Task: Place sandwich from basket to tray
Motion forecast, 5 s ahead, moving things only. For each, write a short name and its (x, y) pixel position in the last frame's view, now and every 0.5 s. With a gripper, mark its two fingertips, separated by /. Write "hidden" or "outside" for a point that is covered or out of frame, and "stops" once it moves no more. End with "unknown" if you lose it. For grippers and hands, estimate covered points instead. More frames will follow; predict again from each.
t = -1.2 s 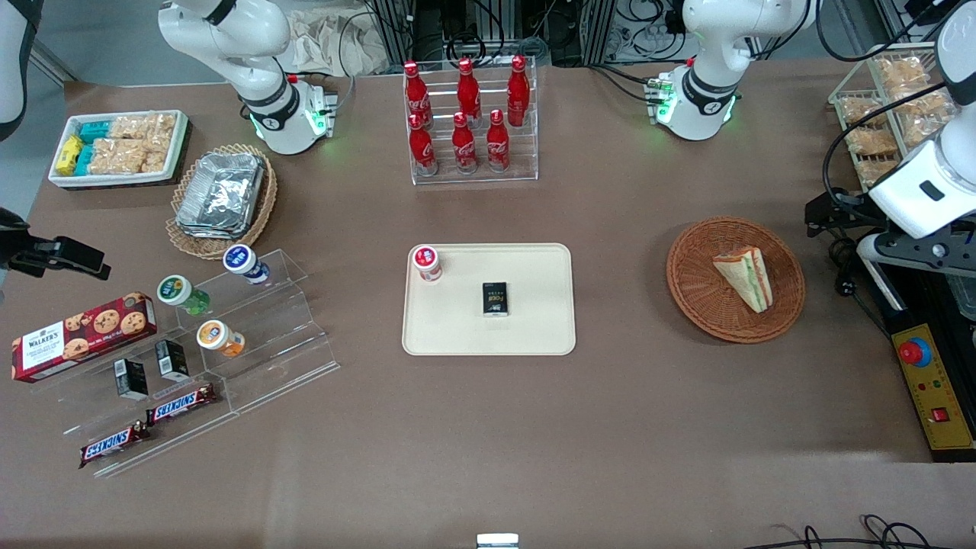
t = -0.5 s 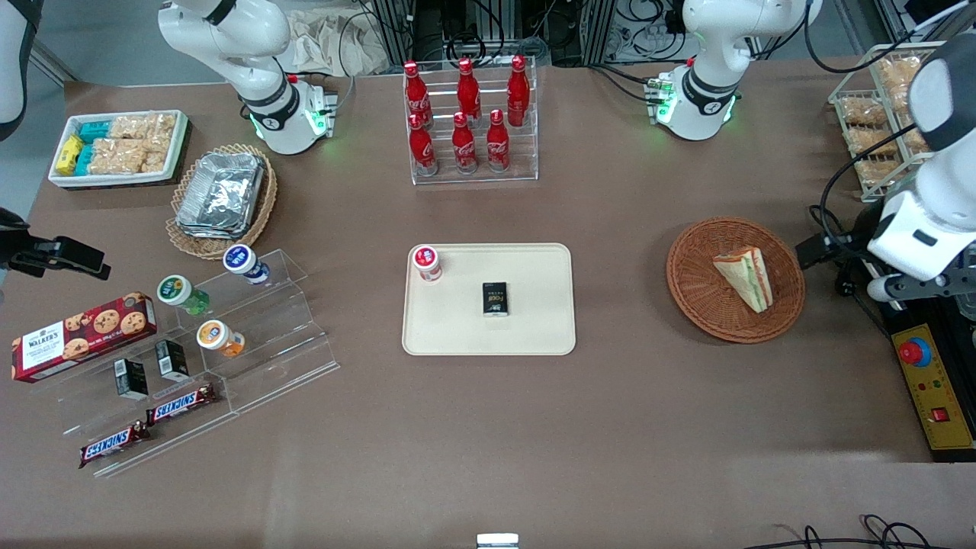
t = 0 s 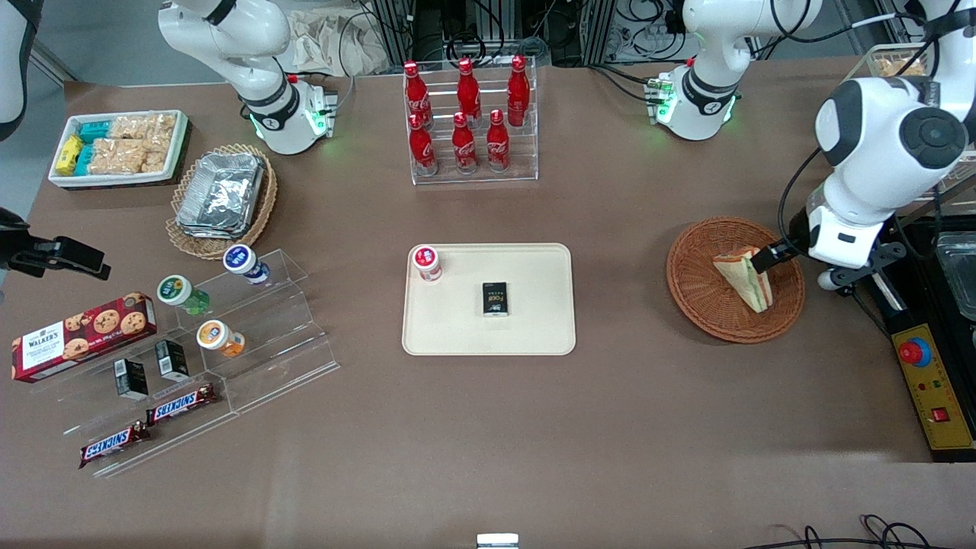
wrapped triangular sandwich: (746, 278) (746, 278) (746, 278) (747, 280) (764, 268) (790, 230) (679, 245) (568, 279) (547, 303) stops
gripper: (758, 271)/(798, 252) (743, 279)/(775, 257) (730, 288)/(759, 266) (734, 284)/(745, 276) (752, 271)/(760, 266) (785, 224)/(797, 220) (639, 210)/(651, 208) (551, 262)/(561, 262) (536, 292)/(545, 293) (533, 296)/(549, 296) (523, 306)/(567, 303)

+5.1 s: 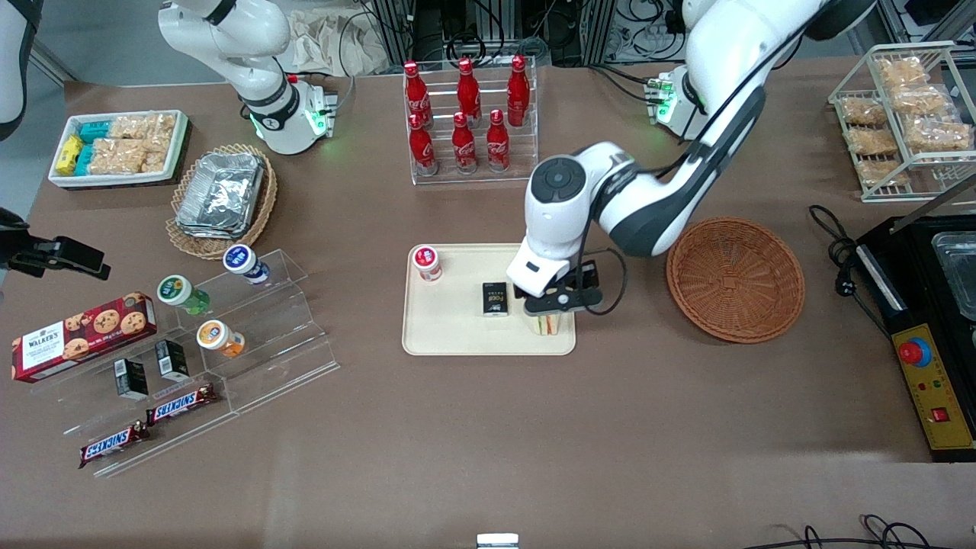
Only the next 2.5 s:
gripper: (530, 303)/(575, 297) (563, 280)/(609, 256) (605, 254)/(653, 229) (699, 218)/(759, 204) (806, 211)/(873, 219) (797, 237)/(860, 247)

